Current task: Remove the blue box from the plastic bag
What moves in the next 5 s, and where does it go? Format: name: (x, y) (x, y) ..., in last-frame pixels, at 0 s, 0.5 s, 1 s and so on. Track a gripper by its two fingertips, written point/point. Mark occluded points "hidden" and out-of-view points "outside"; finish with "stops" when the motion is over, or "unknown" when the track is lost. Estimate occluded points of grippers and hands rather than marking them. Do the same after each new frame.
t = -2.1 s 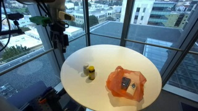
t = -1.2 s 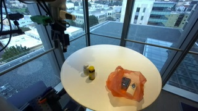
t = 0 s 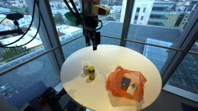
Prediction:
gripper: (94, 50)/(88, 44) (111, 56)/(104, 47) (122, 61)/(116, 52) (125, 63)/(119, 53) (128, 65)/(121, 55) (136, 75)/(129, 64) (137, 83)/(130, 72) (134, 84)/(126, 74) (132, 83)/(123, 74) (132, 86)/(123, 76) (130, 85)/(121, 77)

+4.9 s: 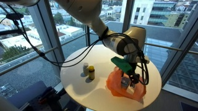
gripper: (131, 86)/(122, 77) (129, 84)/(120, 76) (129, 84)/(120, 77) (129, 85)/(119, 77) (129, 85)/(119, 78) (127, 85)/(119, 78) (127, 84)/(120, 79) (130, 82)/(123, 77) (131, 85)/(124, 79) (133, 87)/(125, 81) (132, 84)/(124, 77)

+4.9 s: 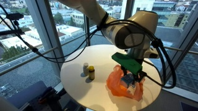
blue box: (127, 80) (120, 81) (109, 78) (98, 75) (96, 75) (96, 76) (97, 76) (98, 76) (99, 76) (99, 74) (99, 73)
gripper: (133, 84)/(125, 77) (127, 85)/(119, 78) (113, 80)/(104, 74) (101, 76)/(93, 72) (100, 76)/(92, 72) (101, 78)/(94, 74) (101, 78)/(94, 75) (102, 78)/(95, 75) (104, 77)/(97, 74) (105, 75)/(99, 72) (103, 74)/(97, 71)

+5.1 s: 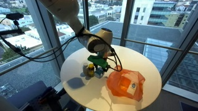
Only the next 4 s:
blue box: (99, 73) (97, 72) (94, 72) stops
yellow-capped bottle: (91, 70) (89, 70) (86, 69) (85, 68) stops
white bottle: (86, 69) (84, 68) (83, 67) stops
gripper: (103, 74)/(97, 71) (100, 73)/(94, 70) (97, 73)/(92, 70) (96, 72)/(89, 70) (99, 71)/(90, 67) (101, 70)/(92, 65) (101, 69)/(91, 64) (99, 61)/(89, 55) (97, 52)/(87, 47)

